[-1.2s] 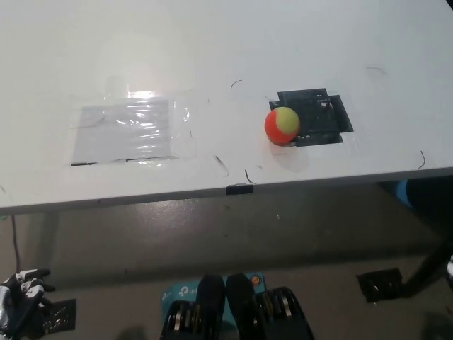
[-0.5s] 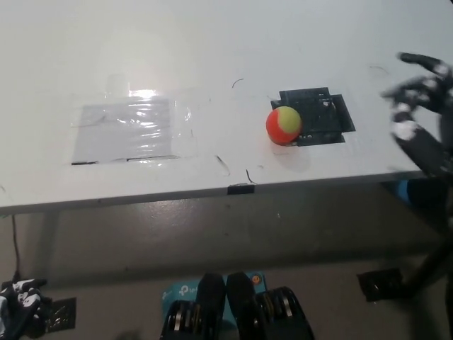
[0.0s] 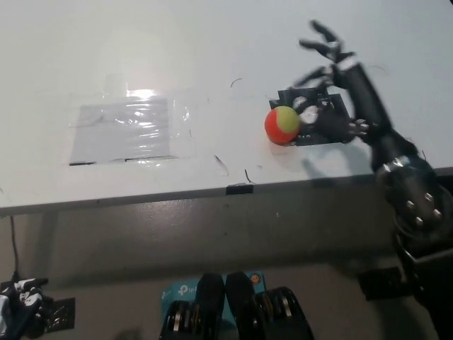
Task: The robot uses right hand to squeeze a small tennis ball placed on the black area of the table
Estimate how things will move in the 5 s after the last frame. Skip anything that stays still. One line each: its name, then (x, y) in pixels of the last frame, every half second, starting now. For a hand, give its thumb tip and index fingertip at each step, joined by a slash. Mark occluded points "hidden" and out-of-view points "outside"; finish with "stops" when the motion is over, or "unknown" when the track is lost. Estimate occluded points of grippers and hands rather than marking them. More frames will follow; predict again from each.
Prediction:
orange and yellow tennis ball: (282, 125) (282, 125) (282, 125) (283, 126) (287, 127) (291, 127) (292, 134) (304, 118) (315, 88) (308, 98) (309, 116)
left robot hand: (40, 295)/(48, 280) (42, 295)/(50, 280) (45, 294)/(53, 279) (53, 292)/(61, 277) (60, 290)/(70, 276) (61, 291)/(71, 276) (62, 292)/(72, 276) (62, 293)/(73, 277) stops
right robot hand: (294, 102)/(293, 86) (281, 124)/(282, 73) (268, 144)/(270, 75) (258, 150)/(259, 90) (270, 139)/(269, 96) (276, 137)/(274, 98) (277, 140)/(283, 107) (288, 120)/(297, 92) (298, 89)/(303, 62) (292, 98)/(298, 73) (295, 114)/(302, 93)

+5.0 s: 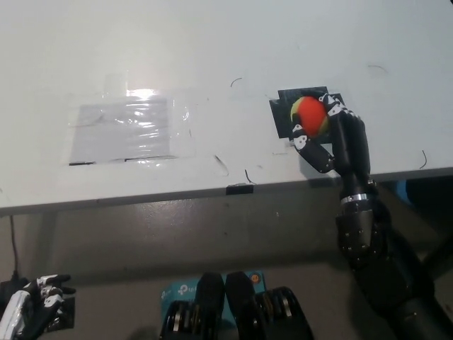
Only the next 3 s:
orange and yellow tennis ball: (309, 116) (312, 115) (296, 115) (292, 132) (290, 132) (285, 136) (264, 130)
right robot hand: (295, 114)/(302, 93) (297, 113)/(304, 91) (280, 115)/(283, 95) (276, 135)/(283, 112) (272, 140)/(271, 101) (262, 164)/(267, 106) (294, 144)/(311, 79)

